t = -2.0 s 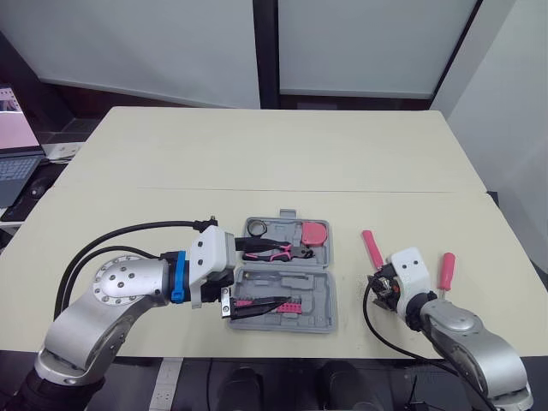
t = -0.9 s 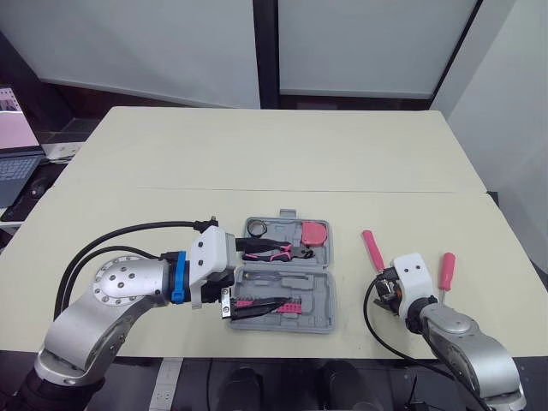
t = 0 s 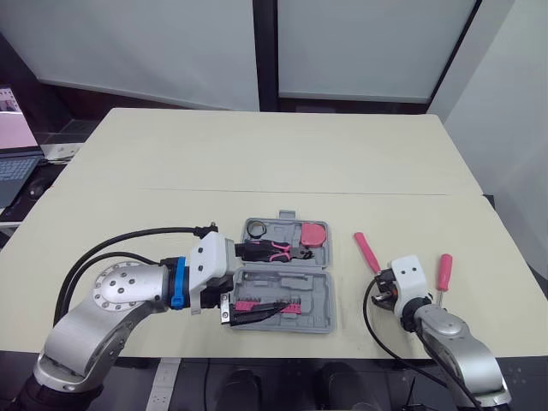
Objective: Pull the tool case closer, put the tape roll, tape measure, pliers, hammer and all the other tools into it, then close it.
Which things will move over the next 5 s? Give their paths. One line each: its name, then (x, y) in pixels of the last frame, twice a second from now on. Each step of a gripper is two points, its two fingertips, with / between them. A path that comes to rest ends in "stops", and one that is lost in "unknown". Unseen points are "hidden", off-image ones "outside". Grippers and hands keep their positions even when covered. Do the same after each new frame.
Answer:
pink-handled hammer: (377, 270) (373, 247) (340, 261) (306, 275) (279, 287) (279, 290) stops
left gripper: (288, 250)/(289, 304) (256, 250)/(264, 301) (235, 258)/(239, 310) (213, 267)/(214, 319) (197, 273)/(195, 326) (203, 274)/(200, 327) (207, 275)/(204, 328) (207, 275)/(204, 328) (196, 274)/(197, 324) (134, 262)/(149, 298) (73, 250)/(102, 273)
right gripper: (380, 287)/(387, 283) (378, 253)/(382, 248) (349, 267)/(352, 261) (320, 280)/(321, 274) (294, 291)/(294, 283) (280, 289)/(279, 274) (270, 290)/(269, 276) (266, 294)/(267, 289) (286, 290)/(289, 285) (383, 272)/(398, 261) (479, 254)/(508, 237)

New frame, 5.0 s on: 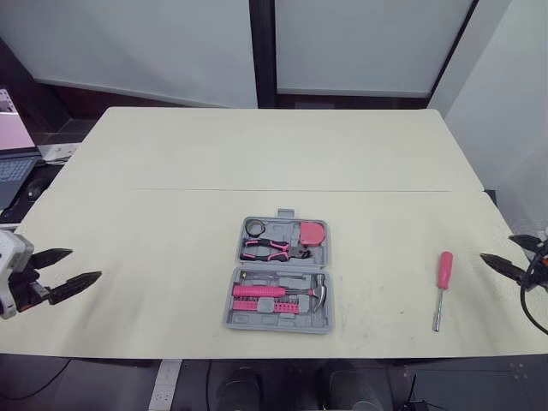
pink-handled screwdriver: (442, 290) (449, 295) (447, 293) (445, 292) (444, 291) (428, 289) (381, 278) (379, 277) (379, 277) (384, 271) (335, 290)
left gripper: (73, 250)/(102, 273) (114, 211)/(142, 238) (193, 223)/(209, 263) (272, 235)/(276, 288) (303, 240)/(303, 298) (301, 241)/(303, 298) (281, 242)/(282, 301) (283, 243)/(284, 300) (283, 242)/(284, 299) (277, 242)/(276, 299) (245, 266)/(237, 322)
right gripper: (479, 254)/(508, 237) (492, 261)/(526, 248) (467, 273)/(496, 265) (442, 285)/(466, 282) (438, 293)/(447, 292) (423, 289)/(431, 285) (374, 279)/(382, 274) (363, 277)/(384, 263) (366, 273)/(378, 265) (372, 271)/(379, 263) (328, 292)/(332, 284)

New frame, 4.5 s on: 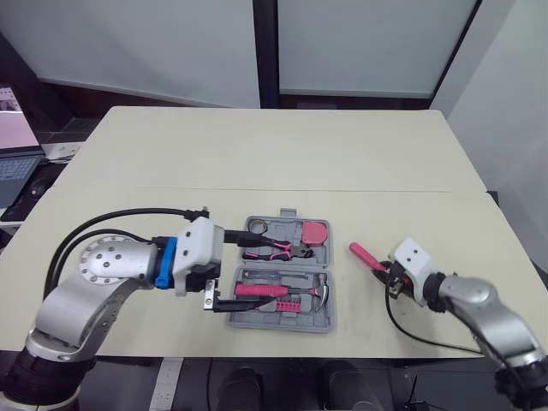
pink-handled screwdriver: (384, 271) (335, 290) (286, 308) (282, 312) (278, 315) (276, 318) (278, 318) (280, 318) (282, 318) stops
left gripper: (277, 242)/(276, 299) (245, 266)/(237, 322) (214, 289)/(199, 346) (213, 291)/(197, 349) (213, 293)/(196, 351) (210, 288)/(197, 343) (204, 271)/(200, 319) (198, 255)/(203, 294) (208, 251)/(215, 279) (230, 256)/(232, 271) (252, 260)/(249, 263)
right gripper: (372, 271)/(379, 263) (328, 292)/(332, 284) (285, 313)/(285, 305) (281, 315)/(281, 307) (277, 318)/(277, 310) (279, 310)/(279, 302) (290, 286)/(291, 280) (302, 261)/(302, 257) (313, 255)/(313, 251) (324, 261)/(324, 257) (335, 267)/(335, 264)

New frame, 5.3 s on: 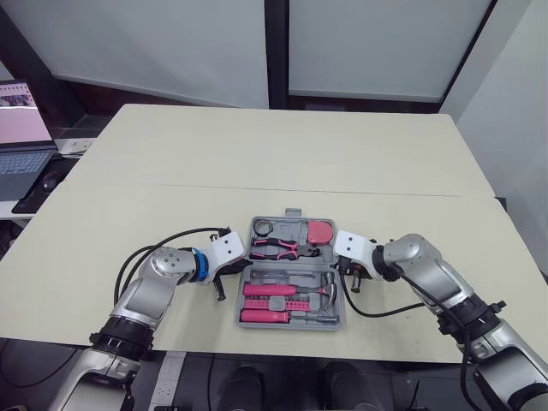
grey tool case: (291, 273) (293, 277) (295, 290) (295, 293) (295, 294) (295, 294) (293, 294) (289, 294) (285, 294) stops
pink-handled hammer: (289, 290) (290, 295) (294, 309) (293, 312) (293, 313) (293, 313) (291, 312) (287, 311) stops
pink-handled screwdriver: (289, 318) (289, 322) (294, 340) (292, 342) (292, 343) (292, 343) (291, 343) stops
black tape roll: (263, 227) (266, 229) (264, 241) (264, 242) (265, 243) (265, 243) (260, 244) (253, 246) (246, 248) (245, 249) (241, 244)
pink tape measure: (319, 232) (323, 236) (324, 246) (324, 248) (325, 248) (325, 248) (320, 247) (311, 246) (303, 244) (303, 245) (303, 240)
pink and black pliers: (284, 250) (287, 253) (287, 265) (287, 267) (288, 268) (288, 268) (284, 268) (278, 269) (271, 270) stops
pink bit holder: (277, 304) (277, 307) (281, 325) (280, 327) (279, 328) (279, 328) (278, 328) (275, 328) stops
clear tester screwdriver: (283, 275) (284, 278) (286, 292) (286, 294) (286, 295) (286, 295) (283, 295) (278, 295) (273, 295) stops
left gripper: (253, 262)/(251, 265) (254, 264)/(252, 266) (254, 279)/(252, 282) (254, 281)/(252, 284) (261, 294)/(259, 297) (273, 315)/(272, 319) (278, 324)/(277, 328) (278, 325)/(277, 330) (278, 327)/(277, 331) stops
right gripper: (333, 267)/(333, 264) (335, 273)/(335, 270) (337, 283)/(337, 280) (338, 287)/(338, 284) (339, 279)/(339, 275) (340, 262)/(340, 259) (332, 252)/(333, 249) (318, 247)/(319, 244) (305, 241)/(305, 239) (301, 239)/(301, 236) (295, 225)/(295, 223)

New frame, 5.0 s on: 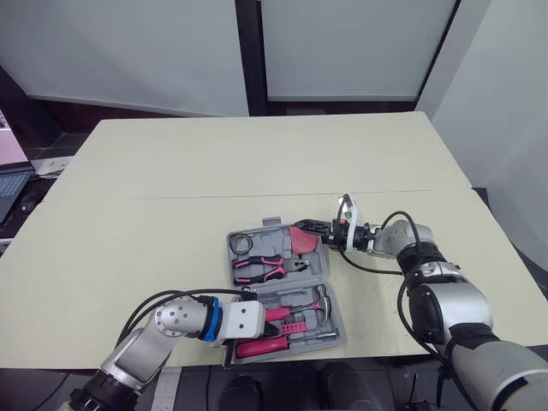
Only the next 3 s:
grey tool case: (283, 292) (283, 291) (283, 299) (291, 316) (295, 318) (298, 315) (301, 313)
black tape roll: (241, 244) (240, 243) (239, 263) hidden hidden hidden hidden
pink tape measure: (303, 240) (307, 239) (315, 256) hidden hidden hidden hidden
left gripper: (280, 330)/(279, 334) (277, 330)/(276, 334) (211, 343)/(210, 347) (211, 316)/(211, 319) (214, 301)/(215, 305) (218, 289)/(221, 295) (222, 278)/(227, 285)
right gripper: (295, 225)/(295, 223) (307, 213)/(307, 211) (313, 230)/(313, 228) (342, 270)/(348, 250) (355, 277)/(361, 258) (365, 276)/(369, 262) (375, 276)/(377, 266)

